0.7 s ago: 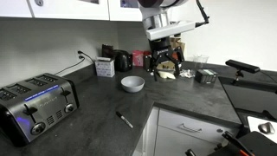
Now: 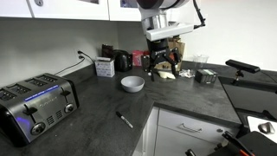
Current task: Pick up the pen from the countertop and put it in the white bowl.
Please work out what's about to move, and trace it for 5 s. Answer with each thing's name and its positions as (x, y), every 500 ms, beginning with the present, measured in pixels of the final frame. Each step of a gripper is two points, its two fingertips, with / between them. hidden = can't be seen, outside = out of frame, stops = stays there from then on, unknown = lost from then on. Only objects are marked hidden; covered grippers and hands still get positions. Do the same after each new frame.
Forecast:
black and white marker pen: (124, 120) (124, 120) (124, 120) (124, 120) (124, 120) (125, 120) (123, 116) (119, 97) (124, 85) (127, 84) (130, 82)
gripper: (173, 75)/(153, 80) (146, 84)/(131, 90) (134, 97)/(121, 103) (125, 105)/(113, 112) (125, 111)/(114, 117) (122, 113)/(118, 115) (117, 112)/(115, 114) (113, 89)/(111, 90) (120, 76)/(119, 77) (122, 72)/(120, 73) (125, 72)/(123, 73)

